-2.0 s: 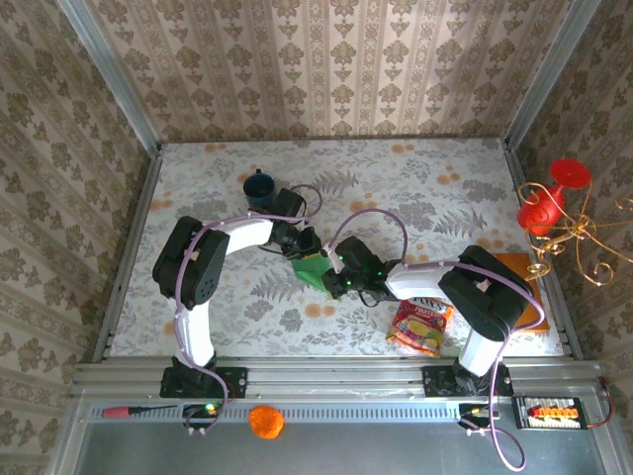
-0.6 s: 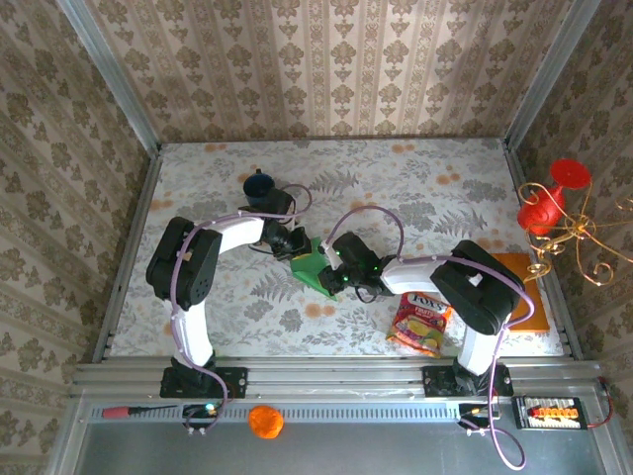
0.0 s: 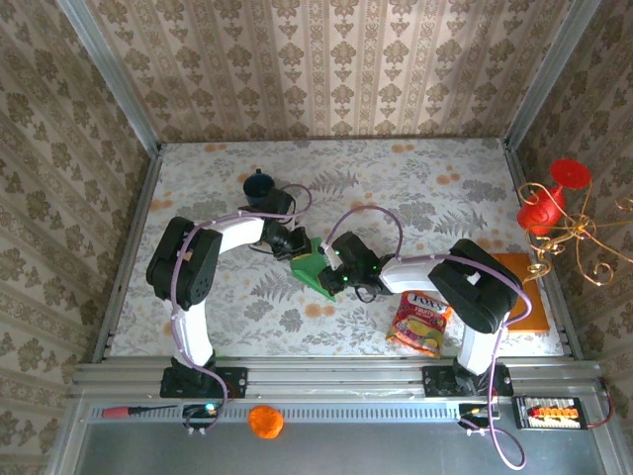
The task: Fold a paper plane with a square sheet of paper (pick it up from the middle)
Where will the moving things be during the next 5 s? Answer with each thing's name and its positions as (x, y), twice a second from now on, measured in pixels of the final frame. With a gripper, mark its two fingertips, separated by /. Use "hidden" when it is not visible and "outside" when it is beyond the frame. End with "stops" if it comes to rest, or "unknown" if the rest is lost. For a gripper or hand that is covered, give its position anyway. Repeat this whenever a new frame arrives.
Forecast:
robot's left gripper: (307, 254)/(310, 253) (307, 254)/(310, 253) (295, 246)/(299, 244) (297, 251)/(300, 250) (303, 262)/(306, 260) (310, 261)/(311, 260) stops

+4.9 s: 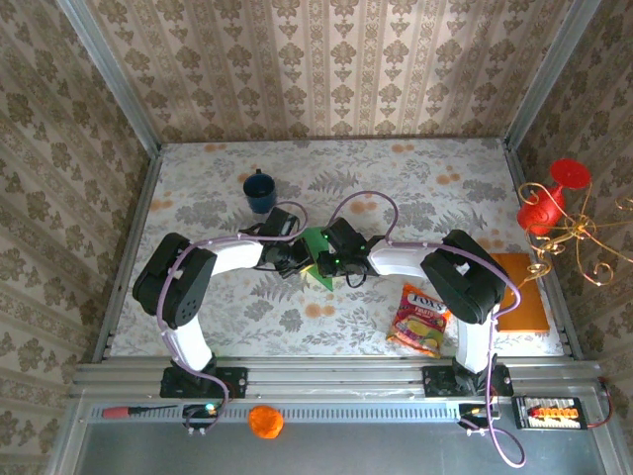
robot's right gripper: (324, 265)/(328, 264) (326, 251)/(339, 250) (321, 273)/(323, 273) (320, 279)/(320, 279) (321, 277)/(321, 277) (322, 277)/(322, 277) (326, 280)/(326, 280) (341, 293)/(342, 293) (327, 276)/(327, 276) stops

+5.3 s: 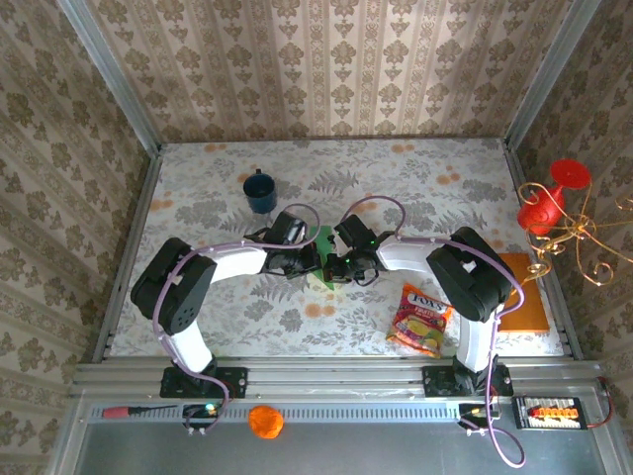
robot's left gripper: (320, 266)/(320, 266) (317, 268)/(318, 268) (309, 263)/(310, 263) (293, 254)/(293, 254) (276, 240)/(282, 236) (286, 255)/(303, 248) (301, 267)/(316, 265) (308, 265)/(318, 263) (313, 262)/(319, 260) (313, 255)/(316, 254) (312, 253)/(313, 252)
robot's right gripper: (328, 277)/(328, 277) (329, 278)/(329, 278) (330, 279)/(330, 279) (330, 278)/(330, 278) (328, 266)/(335, 265) (333, 263)/(342, 264) (332, 257)/(340, 259) (333, 254)/(339, 256) (335, 258)/(338, 260) (336, 263)/(339, 265) (335, 258)/(346, 259)

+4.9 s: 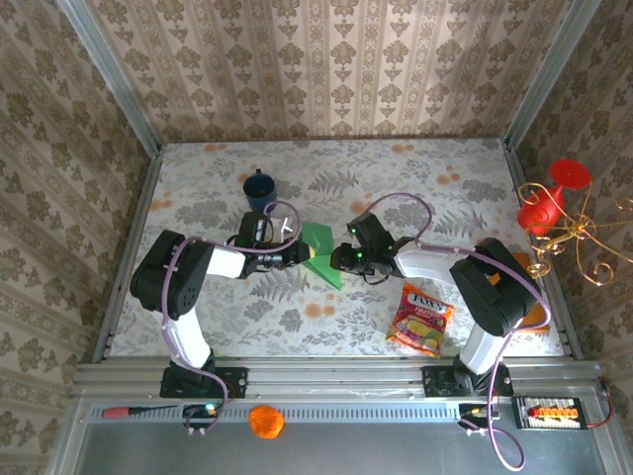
robot's left gripper: (313, 254)/(314, 253) (314, 248)/(316, 247) (320, 249)/(322, 248) (320, 249)/(321, 248) (320, 249)/(321, 248) (320, 250)/(321, 249) (319, 250)/(321, 249) (319, 250)/(321, 249) (319, 251)/(321, 250) (319, 251)/(321, 250) (293, 236)/(303, 227)

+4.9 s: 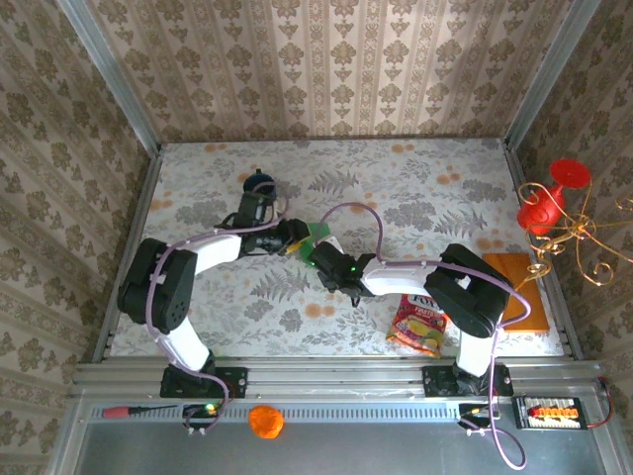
robot's left gripper: (301, 243)/(311, 235) (286, 249)/(297, 240) (290, 251)/(299, 242) (309, 259)/(315, 255) (316, 254)/(321, 250) (314, 259)/(318, 256) (313, 260)/(317, 257) (317, 250)/(321, 247) (330, 250)/(333, 249) stops

